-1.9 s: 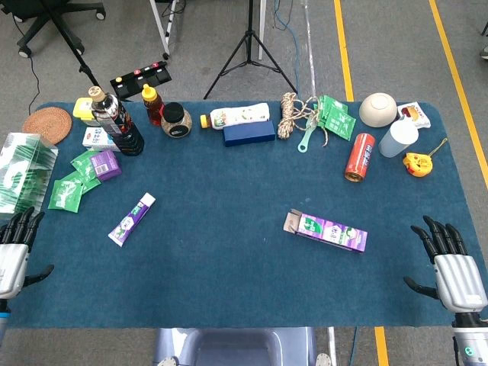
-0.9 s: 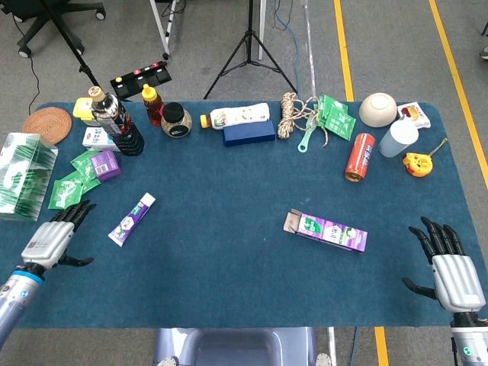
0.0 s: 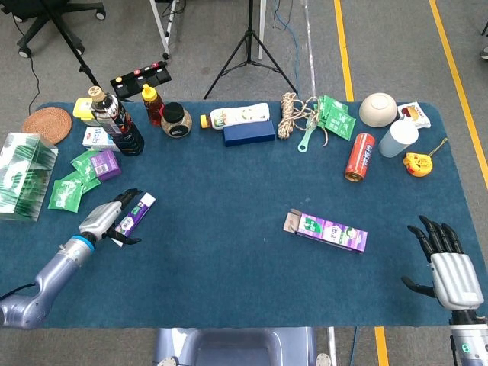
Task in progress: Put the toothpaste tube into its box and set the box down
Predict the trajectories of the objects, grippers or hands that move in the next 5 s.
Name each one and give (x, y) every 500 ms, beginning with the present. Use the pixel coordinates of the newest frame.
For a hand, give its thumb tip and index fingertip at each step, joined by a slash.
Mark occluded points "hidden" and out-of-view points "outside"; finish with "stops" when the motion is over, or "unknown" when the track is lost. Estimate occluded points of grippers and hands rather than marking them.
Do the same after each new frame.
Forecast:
purple toothpaste tube: (133, 220) (142, 222) (160, 233) (164, 235) (167, 236) (166, 236) (166, 235) (164, 231) (157, 227) (152, 220) (157, 216)
left robot hand: (141, 240)/(142, 191) (156, 248)/(161, 200) (171, 264)/(181, 213) (162, 257)/(171, 205) (160, 253)/(165, 201) (166, 252)/(167, 204) (169, 245)/(169, 214) (162, 244)/(162, 221) (154, 239)/(155, 219) (150, 230)/(150, 213) (155, 224)/(157, 209)
right robot hand: (402, 278)/(407, 226) (400, 278)/(405, 227) (399, 279)/(404, 227) (399, 279)/(404, 227) (398, 279)/(403, 227) (398, 280)/(402, 227) (396, 281)/(402, 228) (396, 281)/(401, 229) (395, 282)/(398, 230) (392, 282)/(394, 231) (371, 275)/(369, 224)

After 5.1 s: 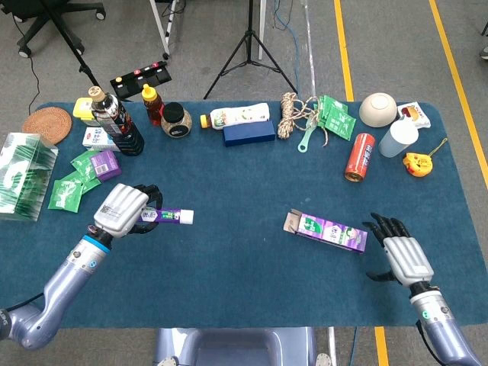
purple toothpaste tube: (159, 215) (159, 211) (147, 204) (138, 200) (137, 201) (148, 209) (169, 223) (190, 234) (194, 236) (191, 238) (189, 237)
purple toothpaste box: (328, 232) (328, 232) (328, 232) (328, 232) (324, 224) (304, 236) (274, 251) (258, 247) (251, 249) (246, 248) (246, 248)
left robot hand: (156, 223)/(159, 208) (158, 219)/(160, 204) (146, 212)/(148, 197) (139, 207)/(139, 193) (138, 208)/(138, 194) (147, 217)/(148, 202) (167, 230)/(169, 216) (185, 241)/(189, 226) (191, 242)/(194, 229) (190, 245)/(192, 231) (187, 243)/(191, 230)
right robot hand: (366, 274)/(363, 223) (346, 263)/(347, 216) (335, 258)/(337, 213) (341, 252)/(343, 212) (340, 246)/(340, 221) (319, 255)/(317, 227) (294, 268)/(287, 239) (278, 264)/(271, 236) (271, 266)/(264, 237) (267, 265)/(259, 236) (267, 265)/(259, 235)

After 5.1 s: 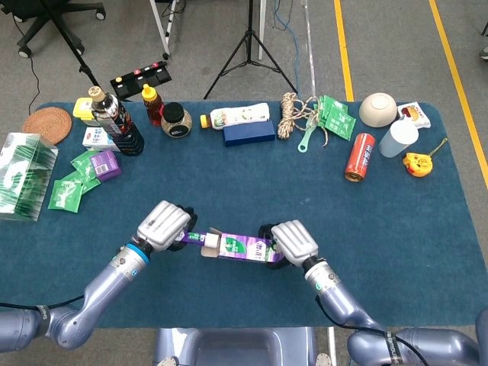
purple toothpaste tube: (189, 237) (198, 240) (207, 244) (214, 244) (216, 235) (217, 225) hidden hidden hidden hidden hidden
purple toothpaste box: (246, 248) (242, 252) (240, 252) (240, 250) (246, 242) (256, 224) (262, 206) (264, 219) (272, 226) (278, 223) (278, 223)
left robot hand: (186, 242)/(191, 230) (192, 246)/(202, 227) (199, 249)/(212, 227) (206, 251)/(221, 223) (199, 239)/(219, 197) (169, 213)/(183, 164) (145, 203)/(156, 152) (135, 209)/(146, 159) (127, 212)/(136, 163) (119, 220)/(125, 168) (89, 243)/(86, 186)
right robot hand: (267, 265)/(259, 235) (264, 268)/(255, 239) (261, 268)/(253, 239) (261, 266)/(254, 238) (264, 260)/(260, 231) (269, 244)/(269, 215) (271, 228)/(274, 198) (281, 237)/(276, 208) (292, 241)/(279, 208) (302, 240)/(285, 197) (331, 246)/(316, 195)

